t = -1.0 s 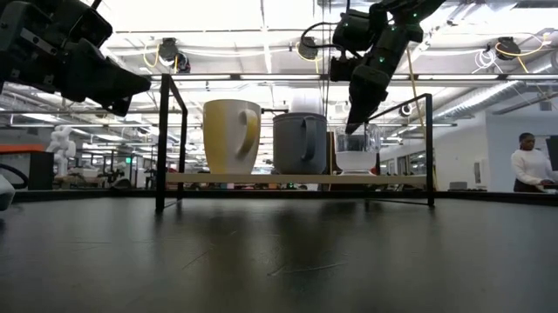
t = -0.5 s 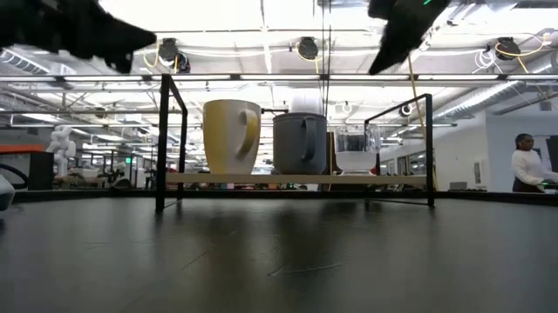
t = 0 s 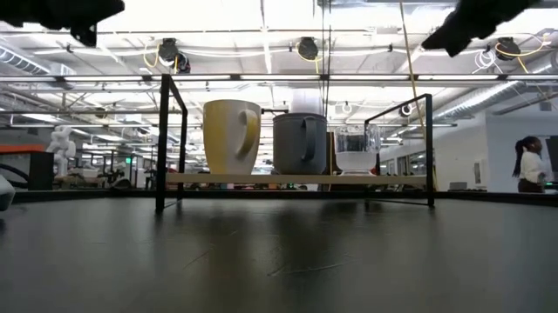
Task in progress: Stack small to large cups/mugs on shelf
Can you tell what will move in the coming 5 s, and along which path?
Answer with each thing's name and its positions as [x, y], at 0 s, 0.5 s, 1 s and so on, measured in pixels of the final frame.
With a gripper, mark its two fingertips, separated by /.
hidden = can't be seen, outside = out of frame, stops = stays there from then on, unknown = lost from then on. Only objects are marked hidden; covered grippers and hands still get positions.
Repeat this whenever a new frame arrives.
left gripper: [124, 6]/[92, 45] [121, 47]/[86, 84] [122, 62]/[88, 97] [123, 70]/[90, 102] [123, 71]/[91, 103] [122, 76]/[91, 106] stops
right gripper: [422, 45]/[452, 56] [442, 54]/[467, 80] [443, 66]/[462, 97] [438, 80]/[452, 113] [443, 80]/[450, 110] [443, 85]/[449, 116] [444, 61]/[446, 103] [445, 55]/[446, 100] stops

